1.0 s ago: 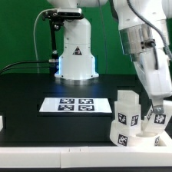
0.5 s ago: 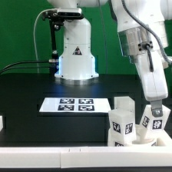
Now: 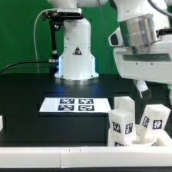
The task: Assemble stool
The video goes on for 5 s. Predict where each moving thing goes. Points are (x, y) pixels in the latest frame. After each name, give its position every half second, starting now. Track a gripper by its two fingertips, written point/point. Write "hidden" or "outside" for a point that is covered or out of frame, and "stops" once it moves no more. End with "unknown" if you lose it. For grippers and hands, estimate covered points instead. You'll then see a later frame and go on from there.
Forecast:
gripper: (148, 100)/(170, 105) (143, 101)/outside (144, 103)/outside (151, 108)/outside (155, 111)/(165, 102) (162, 123)/(150, 112) (157, 124)/(147, 114) (149, 121)/(152, 115) (148, 123)/(157, 119) (136, 121)/(153, 122) (130, 120)/(148, 123)

